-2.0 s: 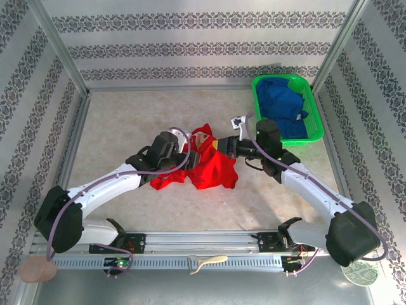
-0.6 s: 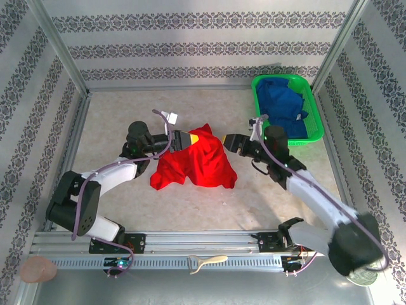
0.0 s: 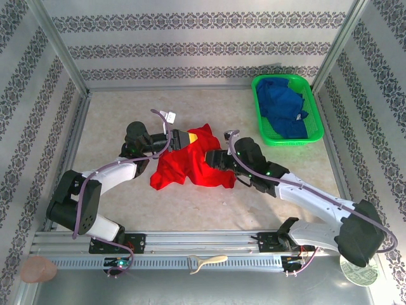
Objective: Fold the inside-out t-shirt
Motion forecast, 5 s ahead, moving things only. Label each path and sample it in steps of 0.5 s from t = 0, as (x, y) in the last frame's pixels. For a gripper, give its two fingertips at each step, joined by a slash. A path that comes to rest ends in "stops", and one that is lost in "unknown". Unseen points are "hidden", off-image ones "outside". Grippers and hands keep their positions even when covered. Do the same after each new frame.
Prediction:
robot's left gripper: (197, 136)/(197, 136) (196, 137)/(196, 137) (188, 135)/(189, 135) (183, 136)/(191, 141) (191, 138)/(201, 143) (203, 137)/(208, 140) (205, 140)/(205, 140) (204, 142)/(204, 142) (201, 141)/(201, 141) (184, 138)/(185, 138) (185, 139)/(190, 143)
robot's right gripper: (206, 154)/(215, 154) (208, 147)/(208, 147) (218, 126)/(218, 126) (213, 122)/(213, 122) (212, 126)/(212, 126) (207, 131)/(207, 131) (227, 123)/(230, 127) (228, 136)/(236, 140) (211, 143)/(212, 143) (217, 135)/(217, 135) (211, 137)/(211, 137)

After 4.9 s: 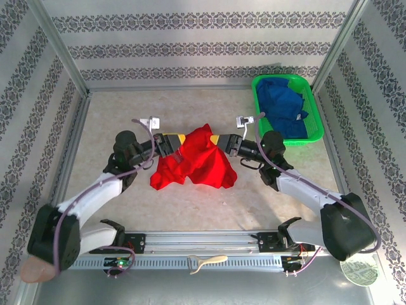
red t-shirt: (195, 160) (196, 161) (196, 161) (196, 160) (195, 156) (193, 154) (195, 157) (195, 157) (196, 157) (195, 152) (192, 146)
robot's left gripper: (180, 135)/(184, 137) (202, 146)/(206, 150) (207, 144)/(211, 147) (212, 140)/(212, 140) (208, 113)/(208, 113) (205, 119)/(205, 119) (208, 133)/(213, 136) (182, 149)/(194, 154) (195, 151)/(207, 160) (197, 114)/(197, 114) (191, 105)/(191, 105)
robot's right gripper: (212, 137)/(212, 137) (211, 135)/(211, 135) (211, 135)/(211, 135) (215, 134)/(215, 135) (219, 134)/(223, 137) (203, 135)/(213, 133) (205, 136)/(206, 136) (210, 142)/(211, 142) (210, 142)/(211, 142) (216, 138)/(217, 138) (216, 137)/(225, 137)

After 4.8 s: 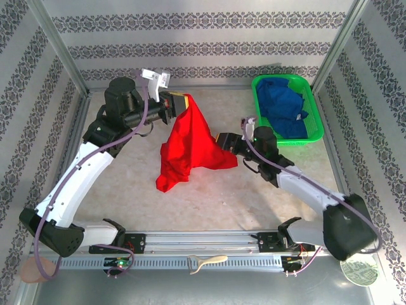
red t-shirt: (192, 144) (193, 148) (195, 152) (195, 154) (196, 156) (196, 156) (197, 154) (197, 152) (201, 149) (212, 147) (220, 148)
robot's left gripper: (189, 98)/(189, 98) (192, 112)/(192, 112) (193, 117)/(193, 117) (196, 120)/(196, 120) (176, 131)/(186, 129) (191, 136)/(203, 136) (194, 137)/(201, 137) (190, 115)/(190, 115) (191, 110)/(192, 110) (165, 153)/(178, 149) (190, 182)/(205, 182)
robot's right gripper: (217, 136)/(225, 138) (196, 142)/(208, 139) (199, 130)/(199, 130) (215, 139)/(215, 139) (210, 137)/(210, 137) (210, 139)/(210, 138) (210, 139)/(210, 139) (229, 132)/(229, 132) (231, 115)/(231, 115) (255, 102)/(255, 102) (255, 106)/(255, 106)

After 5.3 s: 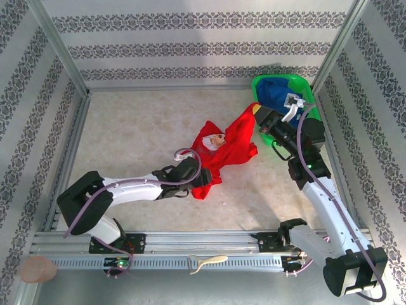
red t-shirt: (220, 148) (220, 148) (220, 148) (220, 148) (220, 147) (216, 142) (206, 131) (198, 118) (206, 126) (197, 162) (189, 128)
robot's left gripper: (194, 179)/(208, 176) (200, 172)/(208, 169) (203, 178)/(212, 174) (203, 178)/(212, 174) (203, 180)/(211, 176) (197, 158)/(197, 158) (120, 83)/(120, 83) (102, 67)/(102, 67) (71, 51)/(71, 51) (122, 105)/(122, 105) (108, 86)/(125, 74)
robot's right gripper: (255, 106)/(255, 106) (255, 106)/(255, 106) (255, 106)/(255, 106) (255, 106)/(255, 106) (255, 106)/(255, 106) (255, 103)/(255, 103) (283, 82)/(283, 82) (299, 74)/(299, 74) (330, 65)/(330, 65) (237, 62)/(238, 62) (217, 53)/(228, 57)

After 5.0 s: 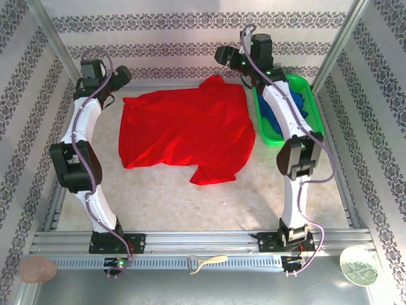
red t-shirt: (189, 128) (189, 128) (189, 128) (191, 128) (197, 131) (199, 134) (200, 132) (202, 129) (204, 126) (205, 130) (205, 139)
robot's left gripper: (109, 86)/(125, 74) (112, 133)/(130, 121) (121, 165)/(138, 159) (124, 165)/(132, 162) (120, 150)/(127, 147) (129, 163)/(141, 158) (137, 164)/(146, 163) (137, 168)/(142, 168) (124, 142)/(124, 142) (124, 161)/(133, 156) (144, 172)/(157, 168)
robot's right gripper: (217, 53)/(228, 57) (222, 138)/(239, 141) (229, 170)/(243, 176) (233, 172)/(234, 172) (257, 153)/(257, 153) (254, 159)/(254, 159) (254, 158)/(254, 158) (254, 157)/(254, 157) (267, 146)/(267, 146) (267, 149)/(267, 149) (266, 150)/(266, 150)

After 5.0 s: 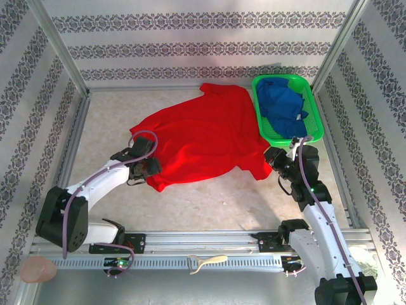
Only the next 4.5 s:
red t-shirt: (205, 139) (205, 139) (205, 139) (207, 129) (208, 133) (209, 138) stops
robot's left gripper: (144, 172)/(157, 168) (148, 172)/(161, 169) (154, 172)/(155, 172) (129, 140)/(130, 140) (134, 141)/(139, 138) (151, 162)/(160, 161) (148, 170)/(159, 171) (152, 171)/(163, 172) (153, 172)/(163, 173) (153, 160)/(153, 160)
robot's right gripper: (266, 150)/(266, 150) (266, 151)/(266, 151) (266, 150)/(266, 151) (278, 148)/(279, 148) (278, 147)/(278, 147) (274, 149)/(274, 149) stops

